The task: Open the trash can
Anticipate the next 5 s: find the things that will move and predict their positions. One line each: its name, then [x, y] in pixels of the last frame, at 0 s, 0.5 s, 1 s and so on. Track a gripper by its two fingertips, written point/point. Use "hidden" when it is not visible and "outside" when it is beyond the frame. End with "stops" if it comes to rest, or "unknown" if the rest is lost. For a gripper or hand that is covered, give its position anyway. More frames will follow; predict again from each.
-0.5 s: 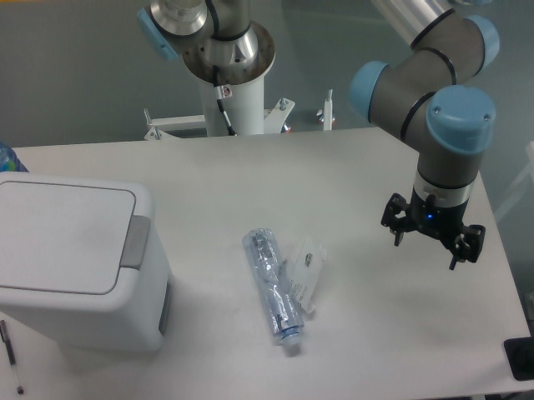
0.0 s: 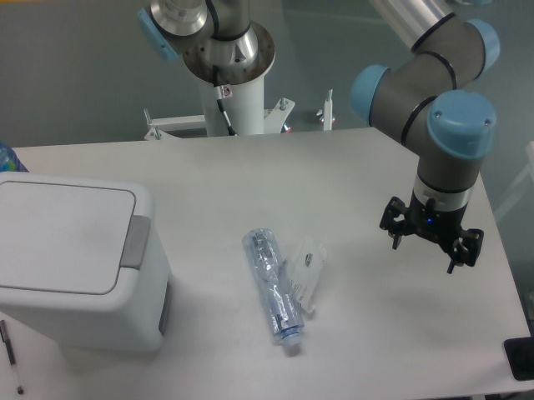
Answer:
gripper: [446, 270]/[395, 249] [443, 278]/[392, 256] [429, 299]/[370, 285] [366, 304]/[301, 286] [268, 274]/[204, 245] [230, 264]/[168, 232] [206, 273]/[144, 244] [200, 279]/[139, 253] [205, 280]/[144, 255] stops

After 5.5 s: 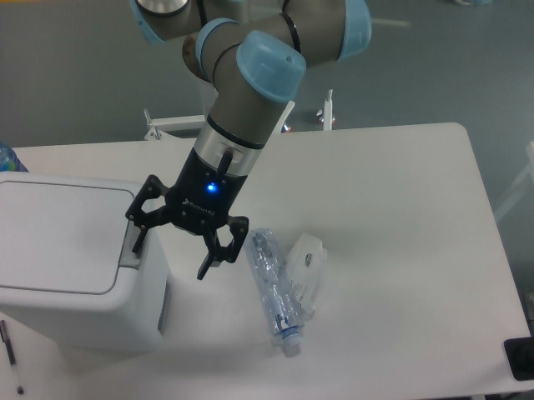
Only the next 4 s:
white trash can lid: [60, 238] [60, 238] [21, 217] [5, 207] stops
gripper: [195, 278]/[135, 254] [195, 279]/[135, 254] [196, 280]/[136, 256] [196, 281]/[136, 256] [248, 305]/[183, 281] [302, 320]/[236, 301] [391, 307]/[329, 297] [418, 295]/[364, 274] [430, 290]/[379, 266]

